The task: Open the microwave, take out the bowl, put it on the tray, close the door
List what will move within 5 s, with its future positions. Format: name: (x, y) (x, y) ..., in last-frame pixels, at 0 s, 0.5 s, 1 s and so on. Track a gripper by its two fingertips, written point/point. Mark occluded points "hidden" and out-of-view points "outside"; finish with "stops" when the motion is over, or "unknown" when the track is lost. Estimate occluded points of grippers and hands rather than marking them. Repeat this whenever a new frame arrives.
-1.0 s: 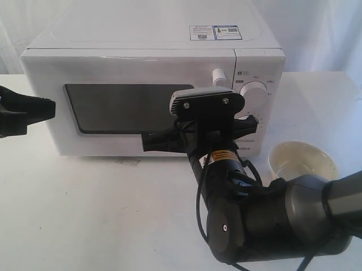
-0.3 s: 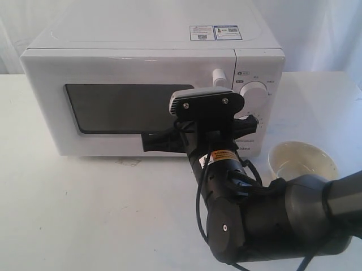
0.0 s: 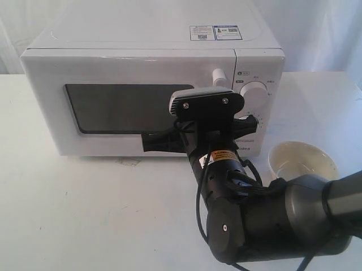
right gripper: (143, 141)/(255, 124) (143, 141)/(255, 124) (143, 141)/(255, 124) (143, 141)/(255, 124) (143, 141)/(255, 124) (144, 143)/(256, 122) (166, 120)/(196, 88) outside outside outside outside

